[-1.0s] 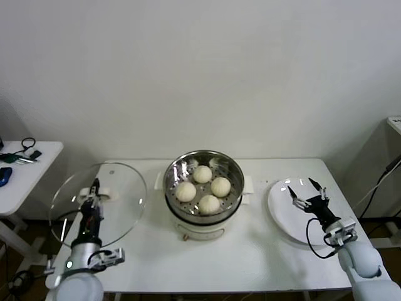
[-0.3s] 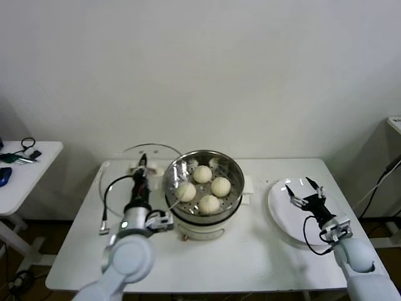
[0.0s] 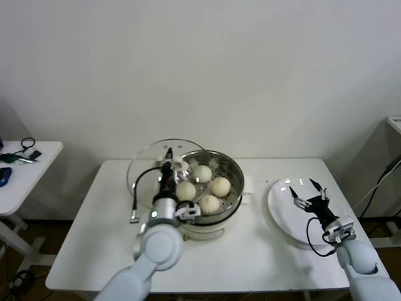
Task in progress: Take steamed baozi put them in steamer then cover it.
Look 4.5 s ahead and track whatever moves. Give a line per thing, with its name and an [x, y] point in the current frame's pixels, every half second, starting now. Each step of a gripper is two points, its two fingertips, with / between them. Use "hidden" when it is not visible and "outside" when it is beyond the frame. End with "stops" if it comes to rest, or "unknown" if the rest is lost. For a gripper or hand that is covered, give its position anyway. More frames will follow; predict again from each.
glass lid with white handle: [169, 175] [200, 176] [205, 180] stops
robot's left gripper: [165, 147]/[166, 149] [203, 146]/[204, 148] [209, 151]/[209, 153] [205, 154]/[206, 156] [204, 156]/[204, 157] [204, 156]/[204, 160] [203, 151]/[205, 166] [196, 152]/[201, 171] [169, 155]/[183, 173] [140, 159]/[165, 173]

